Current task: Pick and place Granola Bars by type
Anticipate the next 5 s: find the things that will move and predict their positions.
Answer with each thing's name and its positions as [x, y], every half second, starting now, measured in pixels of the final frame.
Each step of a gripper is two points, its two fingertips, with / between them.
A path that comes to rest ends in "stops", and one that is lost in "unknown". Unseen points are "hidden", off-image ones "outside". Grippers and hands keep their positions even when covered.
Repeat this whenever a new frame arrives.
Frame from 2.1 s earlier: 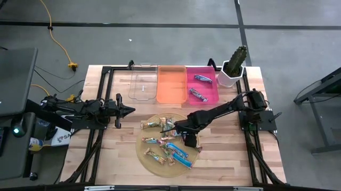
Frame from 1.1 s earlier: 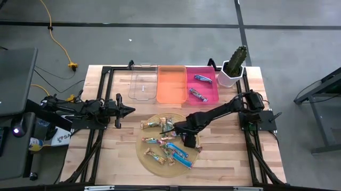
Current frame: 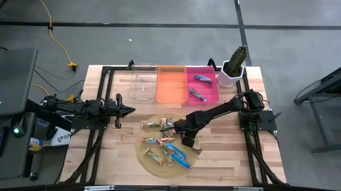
light blue granola bar: [174, 128] [174, 123] [157, 111] [159, 84] [165, 82] [170, 80] [167, 87] [167, 93] stops
robot's right gripper: [189, 135]/[190, 133] [184, 130]/[185, 127] [160, 119]/[161, 117] [158, 91]/[160, 90] [179, 77]/[181, 78] [168, 87]/[170, 87] [166, 88]/[170, 89] [161, 89]/[165, 88] [169, 99]/[171, 95] [187, 129]/[190, 125] [191, 150]/[194, 145]

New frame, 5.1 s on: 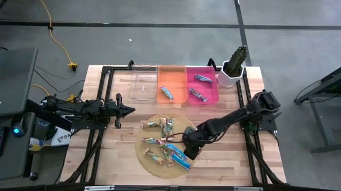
brown and pink granola bar: [191, 145] [191, 145] [191, 145] [191, 145] hidden hidden hidden [166, 138] [158, 122] [157, 96] [159, 76]
robot's right gripper: [191, 150]/[194, 145] [191, 148]/[193, 143] [187, 149]/[191, 141] [190, 149]/[193, 141] [189, 147]/[193, 139] [190, 145]/[192, 140] [188, 144]/[190, 141] [170, 144]/[171, 142] [155, 128]/[155, 125] [155, 99]/[156, 95] [162, 78]/[164, 75]

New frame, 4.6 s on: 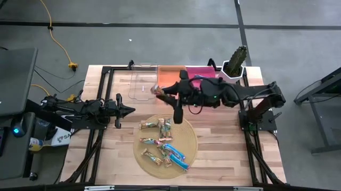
brown and pink granola bar: [157, 91] [160, 72] [163, 59] [165, 71] [169, 81] [172, 85] [172, 88] [173, 91] stops
robot's right gripper: [156, 95]/[157, 91] [162, 74]/[164, 71] [161, 66]/[164, 66] [169, 73]/[172, 73] [171, 82]/[174, 82] [171, 84]/[173, 83] [169, 88]/[171, 88] [167, 90]/[172, 89] [165, 84]/[169, 82] [161, 90]/[164, 86] [166, 114]/[168, 110]

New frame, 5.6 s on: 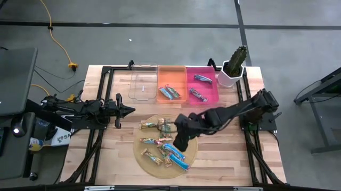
bright blue granola bar: [179, 162] [179, 162] [179, 162] [178, 162] [178, 163] [177, 162] [174, 161] [172, 159] [167, 150] [161, 125] [161, 113]
robot's right gripper: [176, 138]/[180, 132] [182, 159]/[185, 151] [180, 166]/[185, 159] [180, 169]/[185, 162] [181, 170]/[186, 164] [181, 168]/[185, 163] [182, 168]/[183, 166] [178, 169]/[179, 167] [171, 157]/[172, 155] [165, 134]/[166, 132] [164, 121]/[165, 119]

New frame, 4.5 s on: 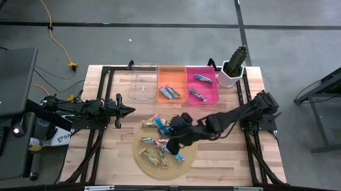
bright blue granola bar: [161, 125] [161, 113] [163, 111] [166, 90] [169, 65] [170, 68] [170, 79] hidden [175, 86] stops
robot's right gripper: [165, 134]/[166, 132] [164, 121]/[165, 119] [166, 119]/[167, 117] [168, 101]/[168, 99] [169, 72]/[170, 71] [169, 76]/[170, 76] [168, 86]/[170, 85] [169, 87]/[173, 86] [169, 85]/[174, 83] [160, 92]/[162, 89] [165, 124]/[168, 119]

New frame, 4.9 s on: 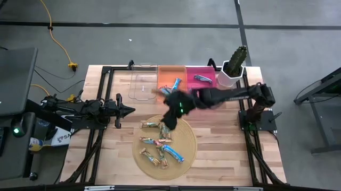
bright blue granola bar: [173, 153] [173, 153] [173, 153] [173, 153] [173, 153] [171, 151] [170, 151] [168, 150] [164, 154] [165, 167] [165, 169]
robot's right gripper: [161, 121]/[163, 117] [176, 140]/[179, 135] [177, 155]/[180, 150] [173, 155]/[178, 148] [175, 158]/[179, 151] [173, 157]/[178, 150] [176, 158]/[179, 153] [176, 158]/[179, 154] [166, 157]/[169, 154] [163, 153]/[165, 149] [171, 170]/[169, 165]

